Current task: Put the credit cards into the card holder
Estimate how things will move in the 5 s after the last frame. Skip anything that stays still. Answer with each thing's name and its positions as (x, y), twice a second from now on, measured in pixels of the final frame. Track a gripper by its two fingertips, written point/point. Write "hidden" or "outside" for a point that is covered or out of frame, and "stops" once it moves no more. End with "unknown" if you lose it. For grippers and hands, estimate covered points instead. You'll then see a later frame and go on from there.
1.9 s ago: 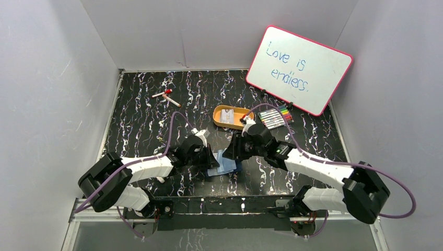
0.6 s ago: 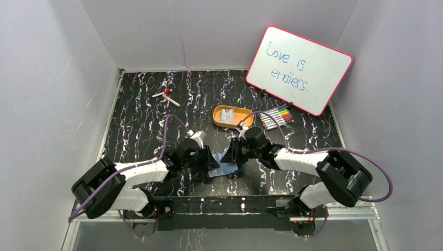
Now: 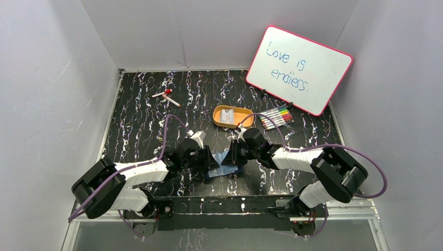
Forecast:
robot's left gripper: (215, 166)/(219, 166) (215, 166)/(219, 166) (210, 163)/(219, 162) (211, 160)/(220, 159) (210, 158)/(217, 157) (207, 156)/(215, 154) (184, 155)/(194, 151) (180, 158)/(190, 154) (180, 159)/(190, 155) (180, 159)/(190, 155) (196, 156)/(205, 153)
robot's right gripper: (222, 163)/(223, 163) (221, 164)/(221, 164) (223, 161)/(223, 161) (225, 160)/(225, 160) (233, 163)/(233, 163) (221, 161)/(226, 161) (207, 165)/(215, 162) (209, 166)/(218, 163) (209, 167)/(218, 163) (215, 164)/(215, 164) (223, 164)/(223, 164)

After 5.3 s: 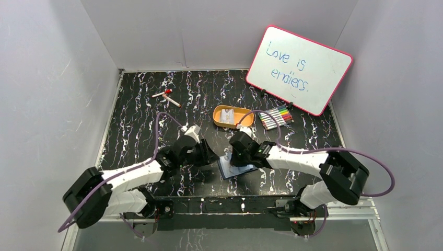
robot's left gripper: (213, 159)/(219, 157) (229, 156)/(231, 156) (232, 160)/(232, 160) (232, 160)/(232, 160) (231, 160)/(232, 160) (231, 160)/(232, 160) (222, 158)/(223, 158) (219, 150)/(223, 150) (226, 162)/(227, 162) (225, 161)/(225, 161) (222, 161)/(223, 161)
robot's right gripper: (231, 162)/(231, 162) (234, 162)/(234, 162) (240, 162)/(240, 162) (236, 162)/(241, 163) (236, 160)/(242, 161) (239, 165)/(241, 165) (243, 165)/(243, 165) (244, 166)/(244, 166) (246, 167)/(247, 167) (235, 154)/(239, 154) (237, 167)/(241, 167)

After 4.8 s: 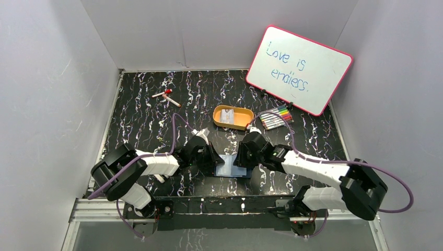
robot's left gripper: (223, 161)/(223, 161) (221, 162)/(222, 161) (216, 161)/(217, 161) (212, 157)/(215, 156) (206, 151)/(212, 150) (207, 154)/(213, 153) stops
robot's right gripper: (234, 163)/(238, 163) (236, 164)/(240, 165) (240, 162)/(246, 162) (228, 141)/(237, 141) (234, 113)/(243, 116) (230, 110)/(238, 113) (229, 113)/(236, 116) (231, 115)/(234, 116) (233, 115)/(234, 116) (237, 115)/(237, 115) (237, 113)/(237, 113)

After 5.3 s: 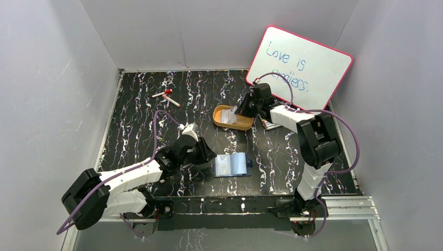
robot's right gripper: (236, 113)/(236, 113) (234, 114)/(234, 115) (232, 117)/(235, 119) (230, 118)/(238, 121) (232, 119)/(237, 121) (234, 119)/(238, 120) (232, 119)/(237, 121) (234, 120)/(234, 120) (231, 119)/(239, 122) (229, 118)/(238, 120) (231, 118)/(235, 119)

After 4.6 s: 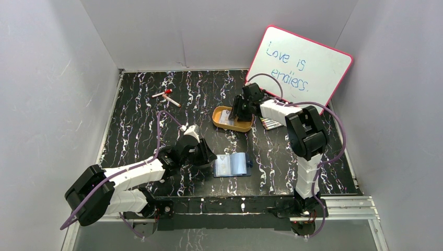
silver credit card: (228, 118) (228, 118) (230, 118) (230, 117) (231, 117) (231, 115) (232, 111) (236, 118) (235, 126) stops
robot's left gripper: (211, 158)/(216, 156) (211, 158)/(216, 156) (211, 158)/(216, 156) (211, 158)/(216, 156) (211, 158)/(216, 156) (211, 158)/(216, 157) (208, 151)/(212, 150) (198, 133)/(212, 128) (225, 124)/(233, 124) (230, 126)/(232, 126) (231, 127)/(231, 127)
robot's right gripper: (229, 118)/(238, 120) (231, 118)/(235, 119) (235, 118)/(237, 119) (236, 117)/(236, 117) (235, 115)/(235, 115) (232, 114)/(232, 114) (235, 105)/(235, 105) (243, 115)/(243, 115) (241, 124)/(241, 124) stops

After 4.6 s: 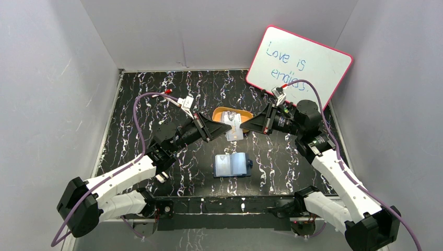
silver credit card: (235, 128) (235, 129) (236, 129) (238, 130) (238, 147) (235, 160) (236, 162) (236, 162) (235, 162) stops
robot's left gripper: (231, 126)/(231, 126) (231, 126)/(231, 126) (232, 127)/(232, 126) (225, 130)/(229, 128) (209, 154)/(217, 152) (215, 164)/(219, 163) stops
robot's right gripper: (240, 125)/(240, 125) (240, 126)/(240, 126) (239, 128)/(239, 128) (242, 127)/(242, 127) (244, 152)/(244, 152) (238, 160)/(238, 160) (238, 159)/(238, 159) (239, 161)/(239, 161) stops

